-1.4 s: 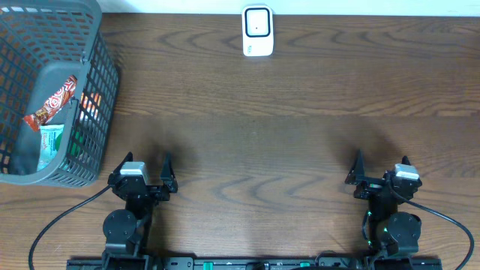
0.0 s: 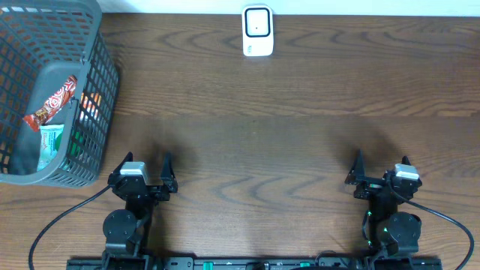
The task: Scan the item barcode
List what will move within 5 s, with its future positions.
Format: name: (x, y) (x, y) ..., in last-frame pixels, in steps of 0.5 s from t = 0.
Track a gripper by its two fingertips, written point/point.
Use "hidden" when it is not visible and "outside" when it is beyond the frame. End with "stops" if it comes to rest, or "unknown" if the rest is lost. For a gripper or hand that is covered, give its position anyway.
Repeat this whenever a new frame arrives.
robot's left gripper: (132, 155)/(167, 154) (132, 155)/(167, 154) (132, 155)/(167, 154) (132, 155)/(167, 154) (147, 152)/(181, 158) (145, 134)/(183, 146) (138, 125)/(177, 131) (43, 79)/(89, 54) (1, 117)/(19, 76) (37, 139)/(52, 104) (50, 154)/(65, 123)

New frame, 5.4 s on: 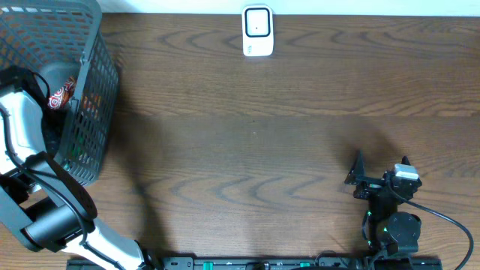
green-lidded jar: (70, 144) (68, 114) (67, 84) (66, 54) (203, 107) (212, 121) (219, 121) (220, 133) stops
robot's left gripper: (62, 163)/(76, 134) (75, 170)/(85, 149) (49, 155)/(58, 132) (56, 78)/(65, 49) (183, 106)/(211, 99) (199, 117)/(223, 119) (206, 127)/(224, 114) (212, 151)/(223, 128) (208, 115)/(225, 83) (10, 96)/(9, 45) (20, 105)/(18, 64)

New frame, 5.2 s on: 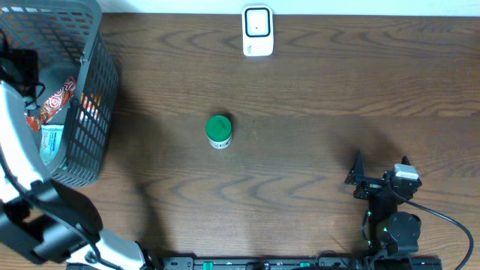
small orange box: (89, 106) (89, 106) (89, 106) (67, 97) (38, 75) (165, 77) (263, 117) (285, 137) (293, 131) stops
robot's left gripper: (33, 106)/(32, 68) (73, 117)/(75, 85) (88, 120)/(88, 91) (87, 115)/(88, 100) outside (167, 72)/(180, 54) (258, 118)/(274, 110) (268, 142)/(278, 129) (286, 137)/(296, 107) (277, 116)/(300, 98) (103, 11)/outside

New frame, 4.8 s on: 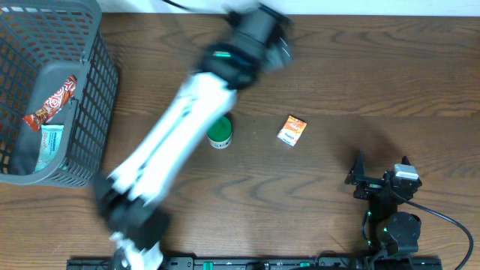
grey plastic basket: (51, 93) (51, 93) (51, 93) (51, 93) (51, 93) (51, 93) (45, 106) (41, 114) stops
light teal packet: (50, 148) (50, 148) (50, 148) (50, 148) hidden hidden hidden (11, 168) hidden hidden (96, 24)
red candy bar: (52, 103) (52, 103) (52, 103) (52, 103) (53, 103) (54, 103) (44, 115) (37, 123) (35, 125) (35, 126) hidden
robot's left gripper: (230, 47)/(269, 34) outside/(17, 39) (11, 134)/(29, 99) (39, 148)/(56, 120) (50, 156)/(68, 132) (48, 166)/(63, 150) (35, 186)/(53, 168) (39, 185)/(40, 184) (10, 166)/(11, 164) (34, 118)/(35, 117) (87, 55)/(88, 53)

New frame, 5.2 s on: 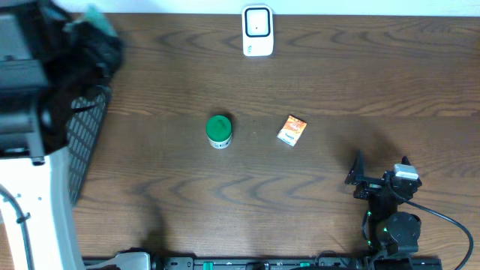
light teal packet: (96, 24) (233, 46) (290, 107) (287, 131) (275, 146) (270, 156) stops
robot's left gripper: (122, 48)/(123, 47) (240, 75)/(242, 75) (296, 119)/(297, 119) (286, 141)/(287, 141) (272, 154)/(273, 154) (267, 165)/(268, 165) (255, 166)/(263, 164) (250, 157)/(269, 154) (207, 103)/(235, 102) (23, 94)/(43, 59) (4, 118)/(11, 83)

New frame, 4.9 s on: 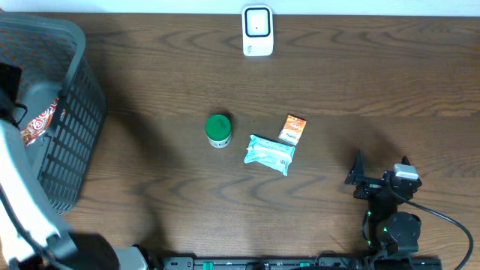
green-lidded jar: (218, 131) (218, 131) (218, 131) (218, 131) (218, 131) (218, 131) (218, 131) hidden hidden hidden (199, 133)
red candy bar: (35, 126) (35, 126) (35, 126) (35, 126) (33, 109) (97, 99) (202, 104) (238, 128) (251, 139) (242, 139) (230, 139)
robot's left gripper: outside/(6, 79) (27, 126)/(30, 95) (42, 132)/(43, 104) (44, 128)/(44, 115) (42, 125)/(42, 124) (12, 76)/(12, 74) (200, 95)/(202, 94) (247, 128)/(249, 128) (249, 138)/(251, 138) (232, 139)/(234, 139) (215, 134)/(236, 138)

